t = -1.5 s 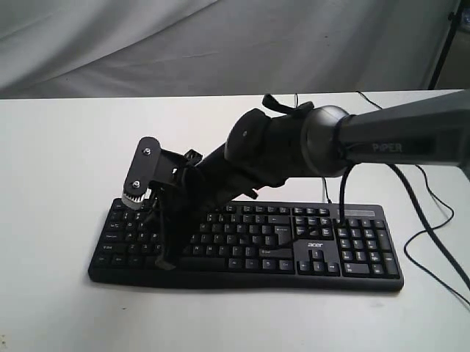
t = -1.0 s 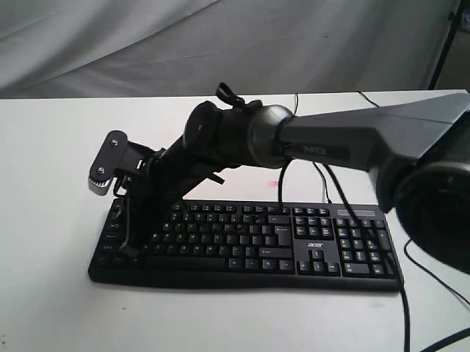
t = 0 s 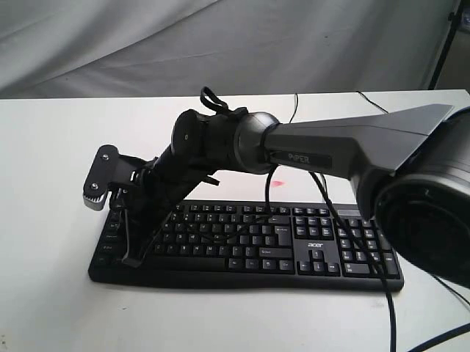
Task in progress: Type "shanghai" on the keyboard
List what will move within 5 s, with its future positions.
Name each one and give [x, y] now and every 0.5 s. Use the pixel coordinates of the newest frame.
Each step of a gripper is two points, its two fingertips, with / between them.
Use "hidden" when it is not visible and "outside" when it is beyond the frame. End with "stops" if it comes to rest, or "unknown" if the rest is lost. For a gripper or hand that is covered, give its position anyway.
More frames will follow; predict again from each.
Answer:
robot's right gripper: [123, 235]/[123, 235] [125, 239]/[125, 239] [121, 231]/[121, 231] [123, 232]/[123, 232] [156, 234]/[156, 234] [197, 214]/[197, 214] [205, 212]/[205, 212] [207, 216]/[207, 216] [210, 223]/[210, 223] [211, 228]/[211, 228] [211, 231]/[211, 231]

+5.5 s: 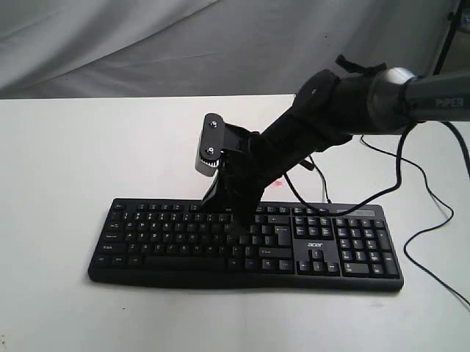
robot's right gripper: [207, 210]/[207, 210] [206, 206]/[206, 206] [198, 168]/[198, 168] [206, 64]/[206, 64] [211, 27]/[211, 27] [215, 11]/[215, 11] outside outside outside outside outside

